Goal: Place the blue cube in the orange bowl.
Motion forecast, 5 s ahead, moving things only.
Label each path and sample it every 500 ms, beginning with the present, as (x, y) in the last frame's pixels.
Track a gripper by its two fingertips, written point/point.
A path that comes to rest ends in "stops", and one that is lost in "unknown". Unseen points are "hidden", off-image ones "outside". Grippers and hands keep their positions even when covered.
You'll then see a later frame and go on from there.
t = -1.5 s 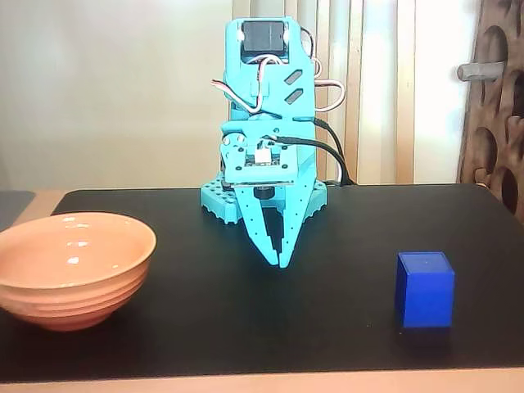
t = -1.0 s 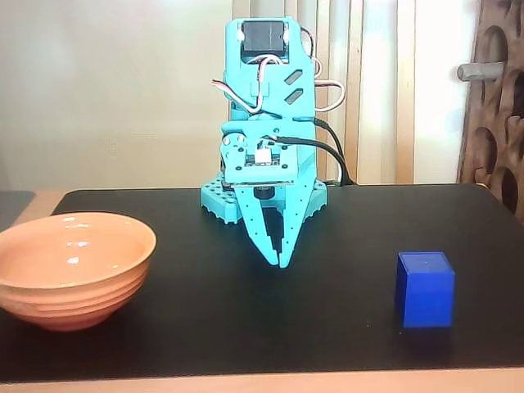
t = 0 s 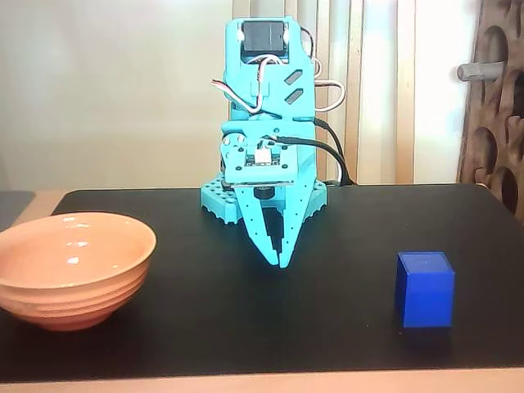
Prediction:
gripper: (278, 266)/(278, 266) (278, 266)/(278, 266) (279, 269)/(251, 270) (279, 269)/(213, 270) (280, 268)/(213, 269) (283, 230)/(215, 232) (296, 188)/(226, 191) (337, 165)/(264, 173) (393, 160)/(323, 175) (457, 151)/(387, 177) (465, 169)/(395, 194)

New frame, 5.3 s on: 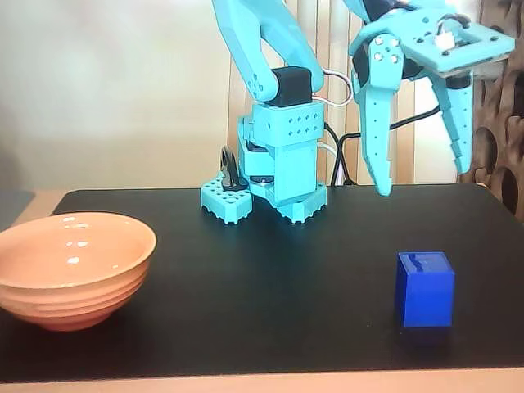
gripper: (465, 180)/(394, 204) (477, 192)/(404, 218) (478, 195)/(403, 221) (473, 215)/(396, 239) (461, 230)/(383, 251) (464, 232)/(387, 253) (464, 242)/(388, 260) (472, 253)/(395, 272) (471, 255)/(394, 274) (464, 267)/(388, 283) (459, 276)/(383, 290)

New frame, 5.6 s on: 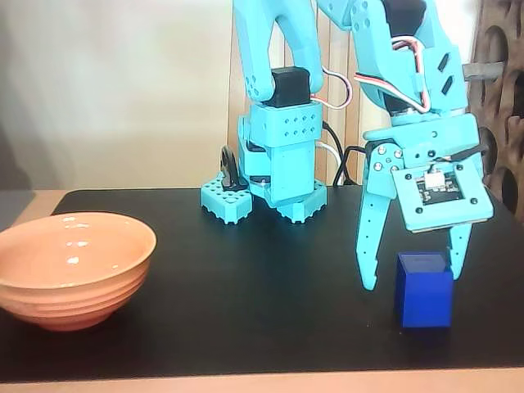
blue cube: (425, 289) (424, 289) (423, 289) (426, 280) (430, 268) (435, 257) (355, 221) (255, 179) (155, 137) (72, 115) (54, 141)
gripper: (453, 285)/(378, 296) (451, 288)/(376, 298) (450, 291)/(389, 299) (450, 291)/(405, 297) (450, 291)/(405, 297) (460, 269)/(414, 278) (441, 213)/(390, 228) (337, 165)/(283, 177) (191, 143)/(142, 149) (99, 127)/(61, 130) (77, 155)/(44, 154)

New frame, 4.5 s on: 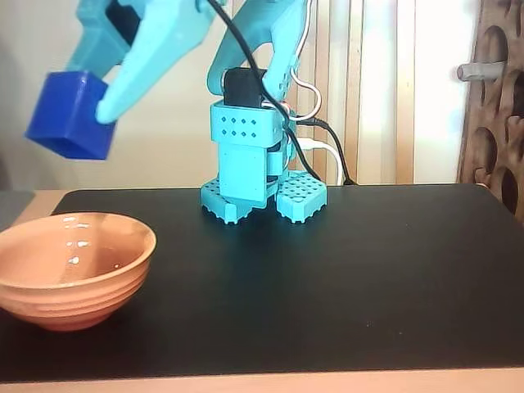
blue cube: (72, 115) (54, 141) (23, 160) (25, 201) (41, 233) (52, 257) (61, 261) (74, 266) stops
gripper: (99, 127)/(61, 130) (77, 155)/(44, 154) (39, 173)/(13, 168) (41, 216)/(19, 207) (55, 247)/(31, 236) (68, 274)/(39, 261) (81, 279)/(50, 267) (84, 285)/(48, 270) (84, 276)/(39, 258) (88, 223)/(38, 209) (169, 187)/(100, 182)

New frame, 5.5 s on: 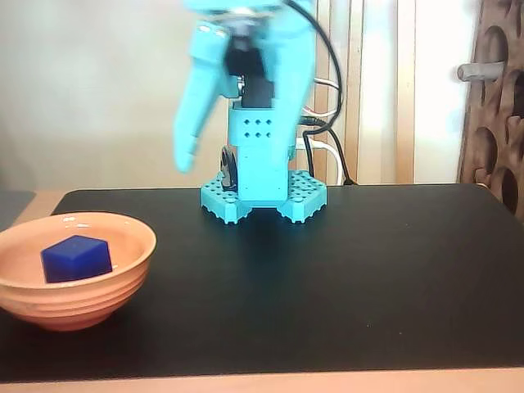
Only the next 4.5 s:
gripper: (271, 176)/(189, 180) (309, 204)/(231, 212) (312, 231)/(238, 238) (313, 252)/(241, 260) (321, 252)/(268, 259) (312, 261)/(303, 262) (290, 265)/(290, 265) stops

